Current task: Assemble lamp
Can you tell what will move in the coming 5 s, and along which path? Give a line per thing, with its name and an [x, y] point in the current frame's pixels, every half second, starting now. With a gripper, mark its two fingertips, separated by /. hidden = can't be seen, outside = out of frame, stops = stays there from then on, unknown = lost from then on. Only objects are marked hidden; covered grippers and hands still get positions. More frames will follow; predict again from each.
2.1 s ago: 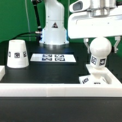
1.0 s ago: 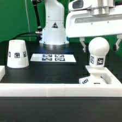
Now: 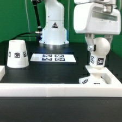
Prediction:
white lamp bulb: [99, 52] [96, 52] [95, 52] [95, 52] [96, 52] [98, 52] [99, 51] [100, 52] [100, 53] [101, 53] [101, 53]
white lamp base: [95, 79] [93, 78] [92, 78] [92, 78] [93, 79] [95, 78] [96, 76] [97, 77] [97, 78] stops
gripper: [93, 50]/[106, 50] [103, 50]/[99, 50] [100, 53]/[94, 52] [97, 53]/[93, 52] [92, 53]/[99, 53] [91, 52]/[104, 53] [89, 52]/[108, 52] [91, 53]/[111, 53] [91, 54]/[110, 54] [94, 54]/[110, 55] [92, 52]/[113, 52]

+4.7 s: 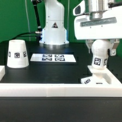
gripper: [95, 54]/[109, 55] [91, 52]/[112, 51] [89, 51]/[113, 49] [91, 51]/[111, 50] [90, 51]/[107, 50] [100, 51]/[103, 51] [107, 53]/[100, 52] [104, 53]/[98, 52] [103, 53]/[99, 52] [95, 53]/[103, 53] [92, 53]/[106, 53]

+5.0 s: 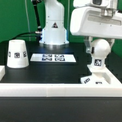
gripper: [92, 53]/[106, 53] [90, 53]/[109, 54] [91, 53]/[110, 54] [91, 53]/[108, 54] [90, 53]/[111, 54] [90, 53]/[114, 53] [90, 52]/[113, 51] [92, 50]/[108, 49] [99, 50]/[104, 50] [108, 54]/[101, 52] [105, 54]/[98, 53]

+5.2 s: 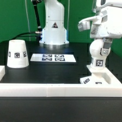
white lamp bulb: [99, 53] [100, 53] [100, 53] [100, 52] [101, 52] [102, 53] [101, 53] [100, 53] stops
white lamp base: [96, 78] [96, 78] [97, 78] [97, 76] [97, 76] [97, 77] [97, 78] [97, 78] stops
gripper: [104, 54]/[98, 53] [100, 54]/[101, 54] [96, 53]/[106, 54] [93, 53]/[108, 54] [92, 53]/[112, 54] [93, 54]/[113, 54] [92, 53]/[116, 53] [94, 46]/[116, 46] [92, 48]/[114, 47] [59, 46]/[79, 47] [47, 46]/[68, 47]

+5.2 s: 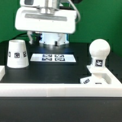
white lamp shade: [18, 54] [18, 54] [18, 54] [18, 54] [18, 54] [18, 54] [19, 54] [18, 53] [30, 46] [41, 39] [53, 31]
gripper: [35, 45]/[55, 46] [14, 39]/[33, 39] [14, 38]/[33, 39] [17, 38]/[34, 38] [17, 42]/[35, 42] [19, 44]/[34, 44] [25, 44]/[28, 45] [26, 44]/[27, 44] [41, 33]/[42, 33] [59, 19]/[61, 19] [60, 20]/[61, 20]

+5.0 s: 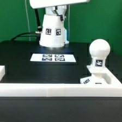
white lamp bulb: [99, 54] [99, 54] [99, 53] [97, 53] [95, 53] [95, 53] hidden hidden hidden hidden hidden
white lamp base: [96, 79] [96, 79] [95, 78] [94, 78] [92, 78] [92, 78] [91, 78] [89, 78] [90, 77] stops
white lamp shade: [53, 31] [72, 27] [85, 25] [89, 28] [94, 31] [94, 37] [94, 51] [92, 54] [93, 56] stops
gripper: [60, 20]/[61, 20] [80, 15]/[81, 15] [100, 6]/[101, 6] [105, 11]/[107, 11] [105, 17]/[106, 17] [104, 25]/[106, 25] [105, 40]/[107, 40] [102, 40]/[117, 39] [108, 36]/outside [112, 38]/outside [112, 38]/outside

